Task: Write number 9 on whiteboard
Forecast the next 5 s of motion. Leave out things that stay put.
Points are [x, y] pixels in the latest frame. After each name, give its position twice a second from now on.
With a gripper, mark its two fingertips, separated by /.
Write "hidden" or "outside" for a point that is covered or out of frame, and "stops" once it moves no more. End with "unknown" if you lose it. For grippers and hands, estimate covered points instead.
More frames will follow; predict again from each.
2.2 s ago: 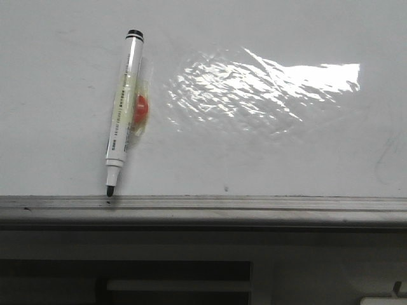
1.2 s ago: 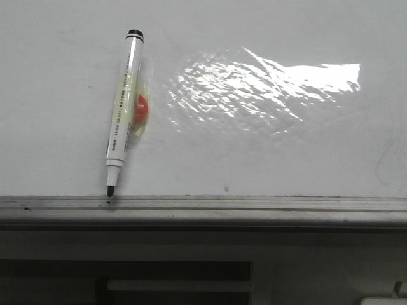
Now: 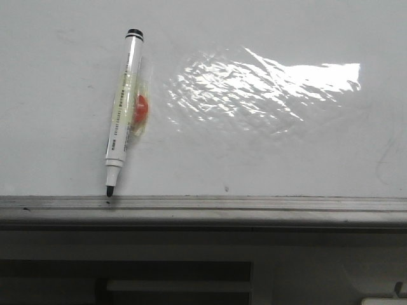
white marker with taped red magnet: [124, 110] [124, 110] [124, 110] [124, 110] [124, 110] [124, 110] [124, 110] [127, 111] [144, 110] [203, 102] [227, 107]
left gripper: outside outside outside outside outside outside [132, 150]/[115, 144] [137, 156]/[121, 150] [144, 154]/[129, 147] [190, 161]/[171, 143] [203, 175]/[185, 149]

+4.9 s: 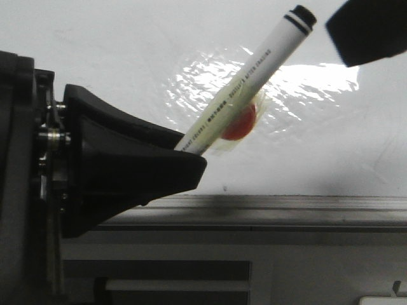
white marker with taped red magnet: [227, 105] [223, 115] [224, 116] [251, 82] [290, 14] [273, 0] [273, 0] [274, 9] [258, 70] [214, 121] [174, 107]
left gripper: [202, 173]/[184, 148] [202, 180]/[184, 153] [192, 166]/[172, 139] [150, 112]/[125, 87] [68, 39]/[45, 22] [51, 23]/[29, 9] [51, 25]/[29, 10] [56, 32]/[33, 16] [100, 103]/[76, 74] [209, 181]/[183, 146] [178, 155]/[150, 131]
right gripper: [336, 46]/[380, 39] [250, 76]/[283, 71] [233, 86]/[258, 83] [242, 80]/[265, 78] outside outside outside outside [274, 27]/[298, 34] [220, 83]/[246, 88] [211, 83]/[254, 93]

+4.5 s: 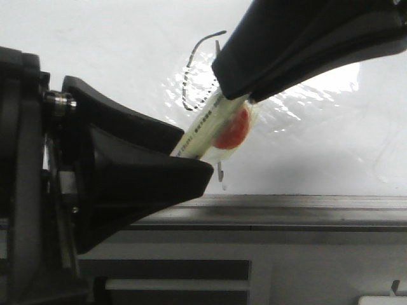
white marker with taped red magnet: [214, 121] [174, 107] [134, 93] [129, 92] [124, 91] stops
left gripper: [209, 181]/[183, 146] [178, 155]/[150, 131] [148, 129]/[117, 116] [152, 118]/[119, 90] [156, 107]/[121, 64] [45, 49]/[35, 18] outside outside outside outside outside
right gripper: [220, 83]/[246, 88] [211, 83]/[254, 93] [201, 83]/[262, 97] [203, 88]/[264, 101] [206, 93]/[266, 105] [318, 46]/[367, 57] outside outside outside outside outside

